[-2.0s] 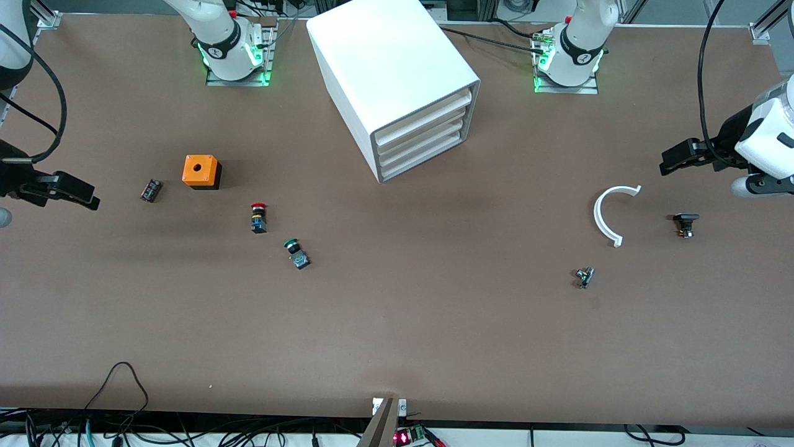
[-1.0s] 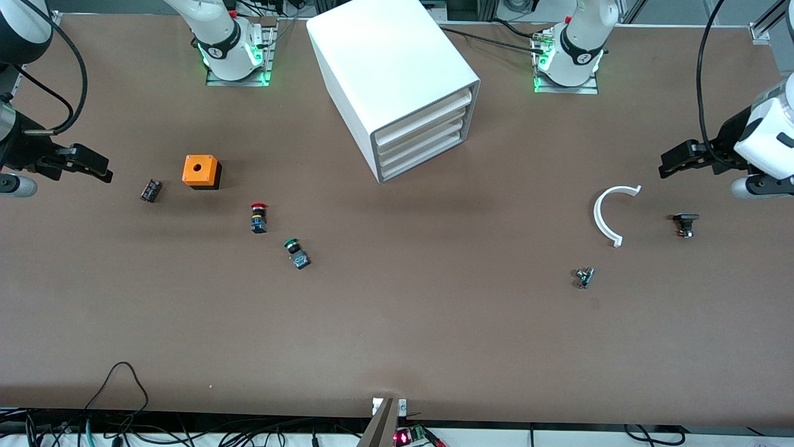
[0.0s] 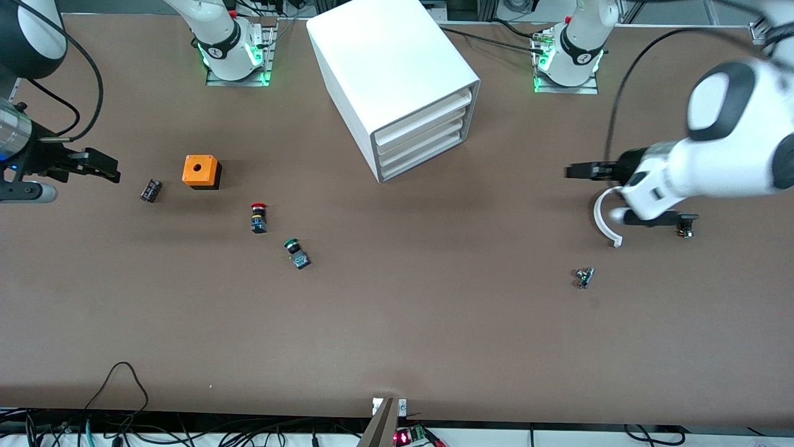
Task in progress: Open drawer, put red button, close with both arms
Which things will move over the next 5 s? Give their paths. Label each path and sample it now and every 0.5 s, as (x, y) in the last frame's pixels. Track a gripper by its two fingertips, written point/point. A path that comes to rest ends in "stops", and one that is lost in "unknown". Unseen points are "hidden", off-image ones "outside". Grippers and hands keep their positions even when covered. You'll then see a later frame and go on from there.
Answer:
white drawer: (424, 119) (424, 119) (424, 119) (424, 119) (424, 119) (431, 135) (439, 154) stops
robot's left gripper: (564, 172)/(597, 174) (480, 157)/(504, 162) (427, 129)/(447, 137) (424, 122)/(438, 128) (427, 123)/(434, 126) (463, 173)/(469, 176) (485, 204)/(507, 210) (588, 208)/(622, 219) (656, 170)/(704, 178) (671, 172)/(721, 176) (667, 172)/(717, 177)
robot's right gripper: (70, 178)/(117, 179) (103, 190)/(147, 188) (161, 209)/(201, 203) (208, 225)/(245, 216) (233, 235)/(267, 228) (239, 226)/(271, 224) (242, 226)/(273, 224) (257, 225)/(272, 224) (263, 229)/(274, 227) (274, 228)/(286, 225) (328, 209)/(340, 200)

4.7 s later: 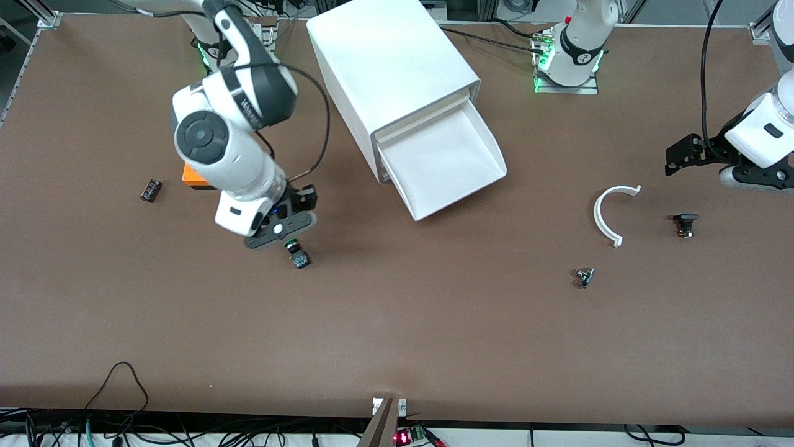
red push button: hidden hidden (408, 166) (432, 158) (439, 160) (439, 161) (439, 161) (431, 148) (422, 133) hidden hidden
white drawer: (440, 158) (440, 158) (440, 158) (440, 158) (440, 158) (440, 158) (440, 158) (434, 148) (426, 129) (424, 119) (424, 119)
robot's left gripper: (668, 172)/(718, 176) (667, 172)/(716, 177) (667, 173)/(716, 178) (654, 198)/(700, 198) (617, 220)/(659, 219) (571, 237)/(608, 231) (506, 230)/(536, 218) (462, 203)/(492, 192) (431, 166)/(463, 160) (421, 150)/(452, 147) (466, 194)/(498, 184)
robot's right gripper: (292, 222)/(306, 216) (363, 196)/(373, 185) (423, 174)/(426, 161) (442, 165)/(441, 152) (449, 164)/(447, 153) (445, 177)/(439, 153) (366, 213)/(389, 178) (272, 223)/(315, 219) (162, 227)/(205, 241) (104, 209)/(150, 216) (83, 191)/(131, 195)

